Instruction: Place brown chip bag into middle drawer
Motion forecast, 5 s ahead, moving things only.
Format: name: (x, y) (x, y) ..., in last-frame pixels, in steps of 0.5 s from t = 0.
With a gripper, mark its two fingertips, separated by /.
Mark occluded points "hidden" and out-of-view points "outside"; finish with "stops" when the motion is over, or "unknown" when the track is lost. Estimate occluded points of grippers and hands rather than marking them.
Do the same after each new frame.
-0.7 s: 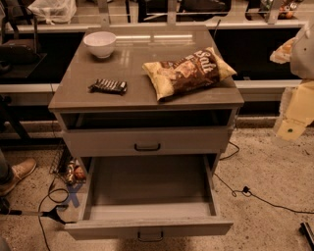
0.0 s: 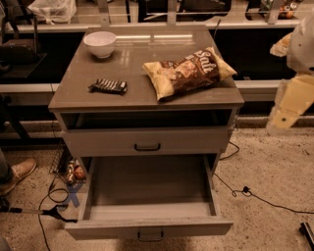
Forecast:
brown chip bag: (188, 74) (188, 74) (188, 74) (188, 74) (188, 74) (187, 72) (194, 74) (204, 78) (214, 81) (209, 96) (206, 108)
yellow-fingered robot gripper: (275, 131)/(272, 52) (255, 111)/(255, 45) (235, 90)/(239, 37) (220, 87)/(220, 41) (211, 85)/(210, 45) (207, 78)/(206, 56) (213, 73)/(212, 59) (224, 71)/(222, 58) (235, 68)/(232, 57) (232, 83)/(229, 72) (229, 98)/(226, 86)

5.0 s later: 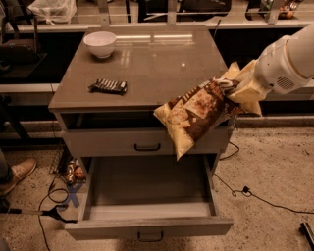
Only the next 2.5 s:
brown chip bag: (206, 108) (185, 149) (168, 172) (153, 183) (144, 185) (159, 195)
yellow-fingered robot gripper: (229, 98)/(226, 86) (205, 142)/(203, 131) (185, 168)/(184, 158) (168, 180)/(167, 171) (158, 182)/(158, 174) (153, 191)/(159, 181)

